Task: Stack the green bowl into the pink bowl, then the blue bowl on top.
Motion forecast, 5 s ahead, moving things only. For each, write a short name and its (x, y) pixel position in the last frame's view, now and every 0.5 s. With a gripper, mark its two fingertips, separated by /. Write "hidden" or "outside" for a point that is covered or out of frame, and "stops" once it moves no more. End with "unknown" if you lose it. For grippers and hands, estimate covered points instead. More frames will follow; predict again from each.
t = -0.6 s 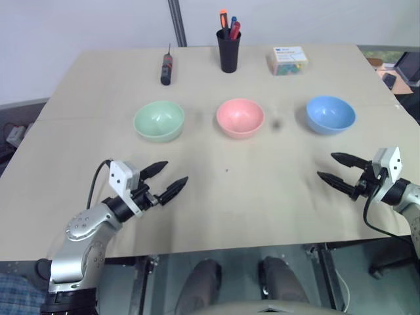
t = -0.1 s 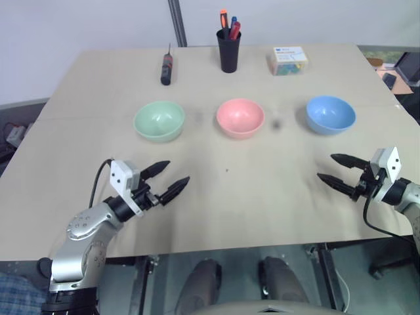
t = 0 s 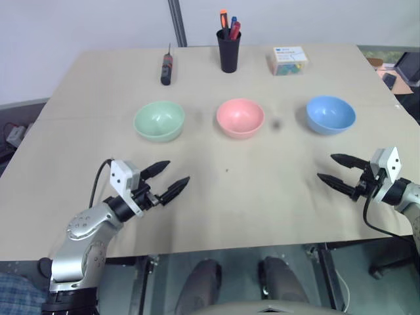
pink bowl: (240, 118) (240, 118) (240, 118) (238, 116) (237, 118) (234, 137) (233, 162) stops
green bowl: (158, 121) (158, 121) (158, 121) (158, 121) (158, 121) (158, 121) (158, 121) (158, 121) (159, 120) (162, 120) (193, 121)
left gripper: (171, 161)/(190, 177) (171, 155)/(191, 171) (171, 151)/(191, 167) (164, 158)/(187, 173) (163, 159)/(187, 174) (168, 155)/(190, 172) (173, 148)/(195, 164) (169, 133)/(191, 148) (166, 128)/(183, 141) (177, 131)/(185, 138) (203, 136)/(209, 141)
right gripper: (330, 155)/(317, 173) (302, 136)/(291, 158) (266, 121)/(258, 146) (232, 125)/(229, 145) (231, 134)/(228, 146) (233, 156)/(232, 164) (235, 161)/(235, 182) (266, 131)/(259, 167) (309, 127)/(294, 161) (320, 123)/(302, 158) (319, 125)/(302, 160)

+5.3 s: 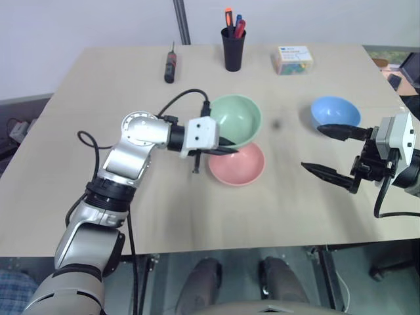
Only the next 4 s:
green bowl: (234, 121) (233, 138) (233, 155) (233, 159) stops
blue bowl: (330, 115) (330, 115) (330, 115) (330, 113) (329, 111) (293, 107) (252, 123) (235, 152) (236, 151)
left gripper: (236, 144)/(239, 151) (230, 131)/(233, 148) (224, 118)/(228, 145) (202, 116)/(210, 139) (185, 120)/(196, 141) (181, 123)/(192, 144) (181, 125)/(192, 147) (181, 128)/(191, 150) (177, 134)/(188, 154)
right gripper: (316, 128)/(301, 163) (326, 121)/(307, 152) (335, 114)/(314, 141) (331, 111)/(315, 131) (319, 119)/(309, 128) (289, 121)/(280, 132) (254, 136)/(249, 152) (251, 135)/(252, 166) (297, 128)/(287, 154)

